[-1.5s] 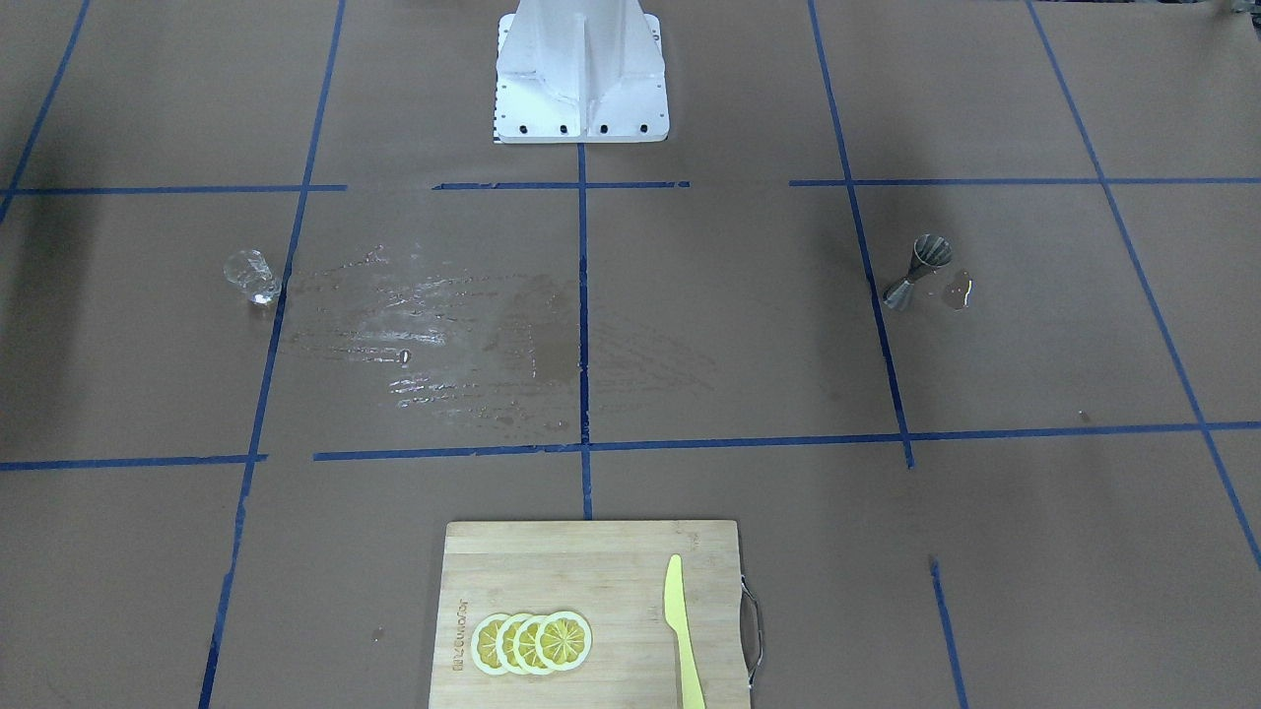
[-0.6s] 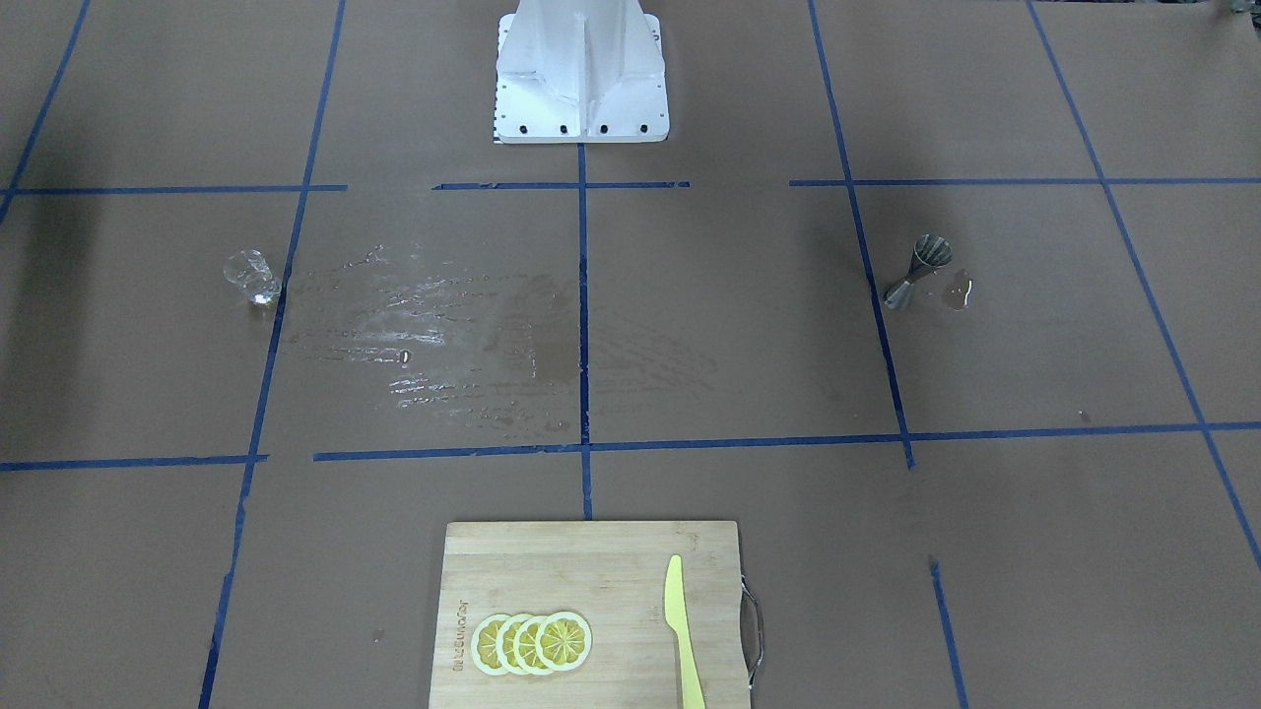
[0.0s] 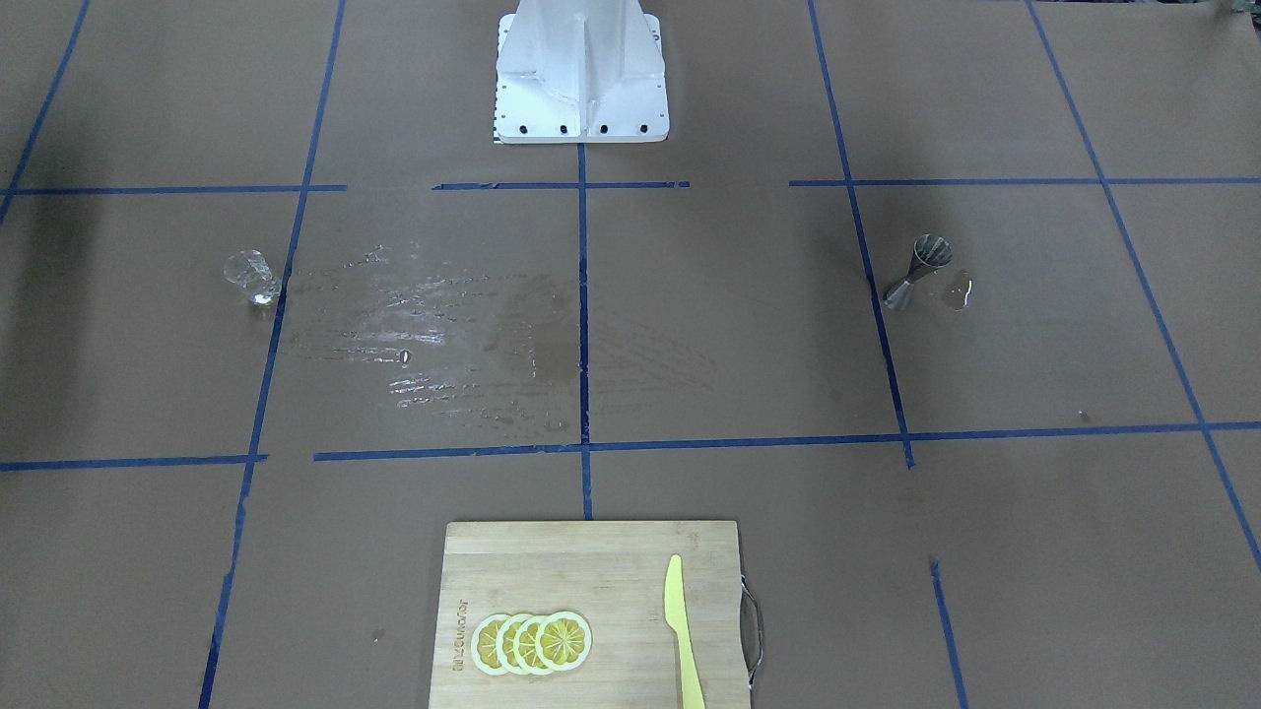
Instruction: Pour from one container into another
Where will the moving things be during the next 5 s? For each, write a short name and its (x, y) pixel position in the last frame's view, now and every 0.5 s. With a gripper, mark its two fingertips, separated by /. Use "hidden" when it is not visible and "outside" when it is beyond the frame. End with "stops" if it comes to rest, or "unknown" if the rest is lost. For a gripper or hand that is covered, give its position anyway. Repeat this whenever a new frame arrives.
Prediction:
robot's left gripper: outside outside outside/(1257, 257) (1109, 316)/(1031, 297) (1047, 255)/(980, 246) (998, 239)/(937, 234) (1011, 227)/(940, 226) (990, 239)/(921, 240) (975, 256)/(907, 258) (971, 268)/(904, 271) (966, 274)/(903, 277)

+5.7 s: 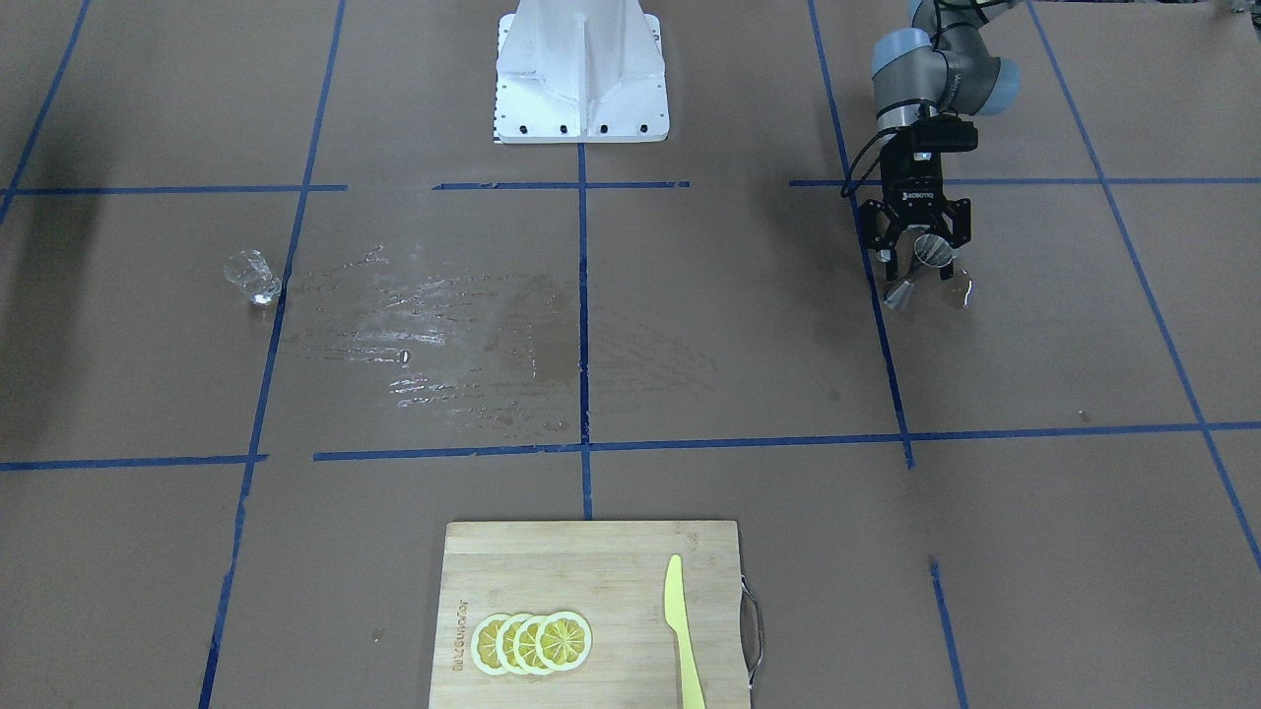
steel double-cone jigger: (916, 272) (916, 272) (917, 269) (919, 265) (919, 262) (909, 258) (900, 255) (892, 252) stops
robot's left gripper: (946, 280)/(895, 281) (947, 284)/(901, 285) (940, 286)/(904, 286) (927, 285)/(913, 285) (917, 278)/(903, 277) (898, 275)/(884, 273) (895, 271)/(881, 269) (887, 271)/(873, 269) stops
robot's right gripper: outside outside outside outside outside (17, 256)/outside (124, 249)/(43, 288) (228, 226)/(151, 255) (258, 220)/(183, 236) (246, 224)/(172, 229) (264, 236)/(193, 236)

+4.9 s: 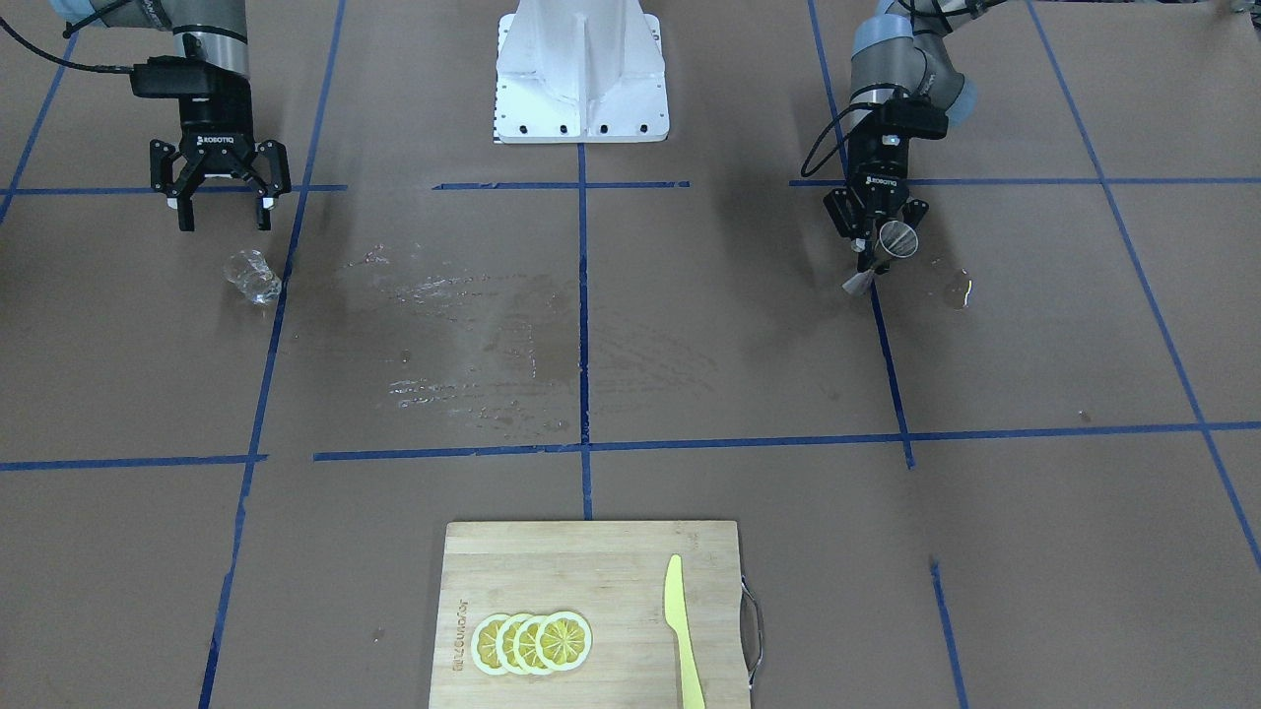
robot's right gripper: (262, 233)/(190, 234) (269, 246)/(198, 244) (279, 254)/(210, 252) (277, 259)/(209, 257) (284, 254)/(216, 254) (302, 255)/(234, 255) (302, 259)/(235, 259) (294, 267)/(228, 266) (290, 277)/(225, 274) (288, 283)/(230, 280) (286, 286)/(232, 284)

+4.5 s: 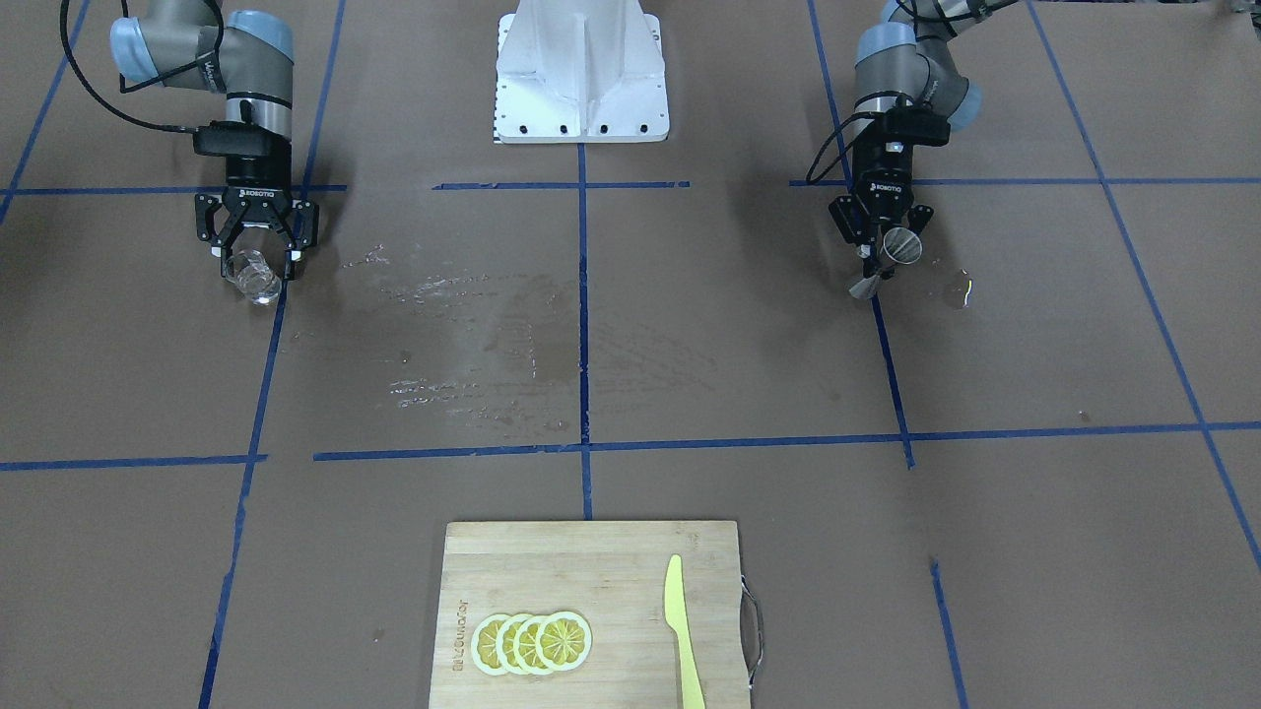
steel double-cone jigger: (887, 262) (887, 262) (887, 262) (887, 262) (882, 261) (824, 253) (766, 244) (709, 241) (653, 248) (598, 256) (576, 261)
small clear glass cup: (252, 278) (252, 278) (252, 278) (254, 277) (272, 274) (359, 257) (446, 240) (509, 228) stops
robot's left gripper: (886, 279)/(872, 277) (886, 279)/(872, 278) (886, 279)/(872, 278) (886, 279)/(872, 277) (885, 278)/(871, 276) (867, 273)/(853, 271) (780, 263)/(765, 260) (707, 261)/(693, 257) (633, 258)/(618, 253) (599, 274)/(586, 268) (580, 281)/(566, 276)
robot's right gripper: (288, 282)/(230, 280) (286, 286)/(232, 283) (287, 289)/(233, 286) (277, 296)/(230, 293) (292, 296)/(252, 295) (357, 283)/(316, 287) (479, 263)/(438, 268) (545, 236)/(504, 244) (551, 239)/(509, 245) (543, 247)/(499, 252) (536, 242)/(491, 245)

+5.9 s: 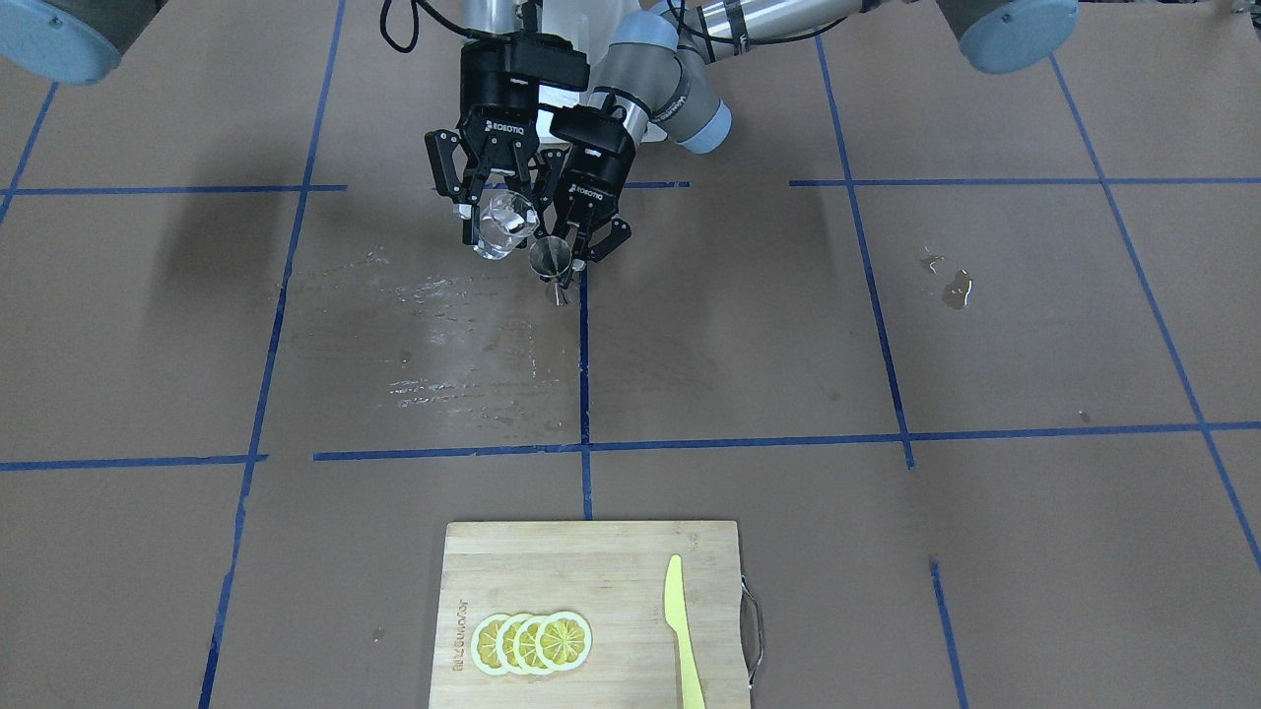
robot's right gripper: (517, 246)/(475, 244) (513, 247)/(473, 244) (512, 247)/(475, 244) (507, 247)/(473, 244) (503, 249)/(470, 246) (497, 251)/(467, 247) (491, 253)/(464, 250) (487, 251)/(462, 246) stops

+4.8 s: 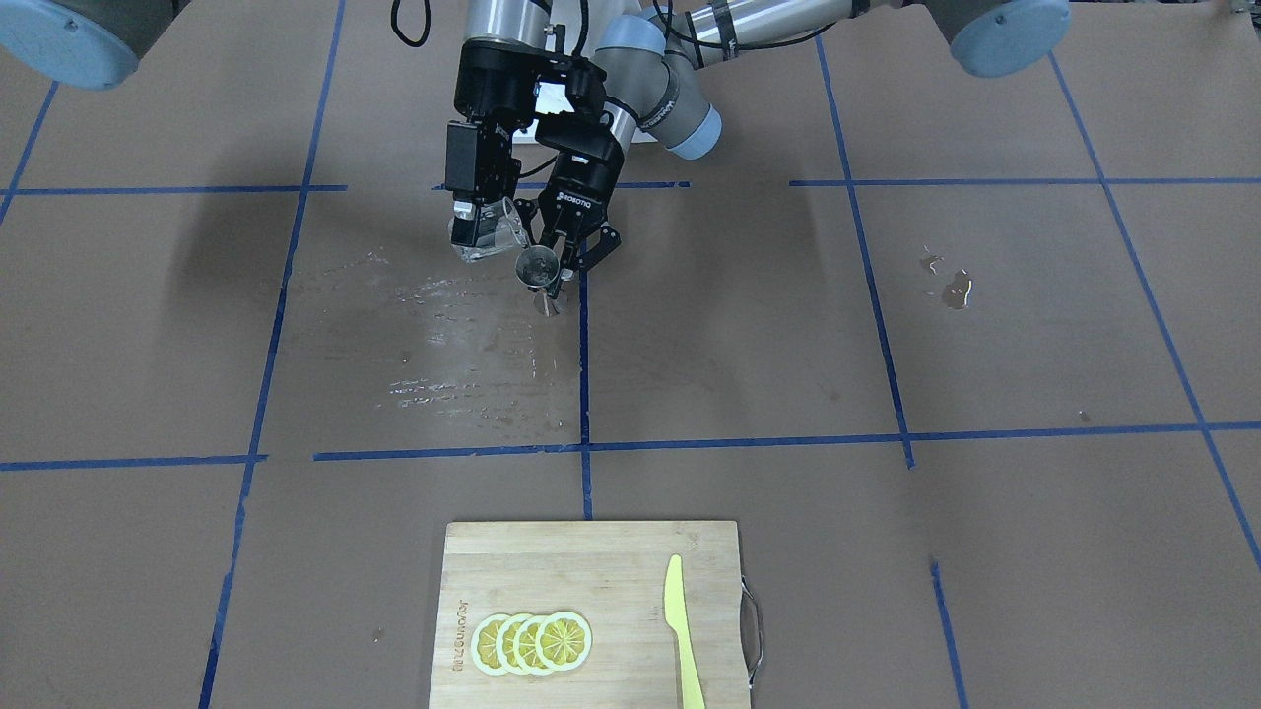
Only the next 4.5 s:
steel double-cone jigger: (542, 276) (561, 272) (580, 269) (620, 264) (738, 257) (817, 262) (896, 268) (973, 274) stops
small clear glass cup: (491, 230) (490, 228) (489, 225) (472, 224) (394, 231) (372, 237) (349, 242) (327, 248) stops
robot's left gripper: (550, 298)/(535, 293) (549, 298)/(535, 293) (553, 298)/(539, 292) (621, 287)/(606, 282) (742, 281)/(727, 276) (923, 284)/(907, 281) (971, 291)/(955, 289) stops
robot's right gripper: (482, 250)/(465, 245) (486, 249)/(469, 243) (504, 252)/(472, 247) (499, 245)/(452, 246) (417, 253)/(369, 255) (361, 265)/(314, 268) stops

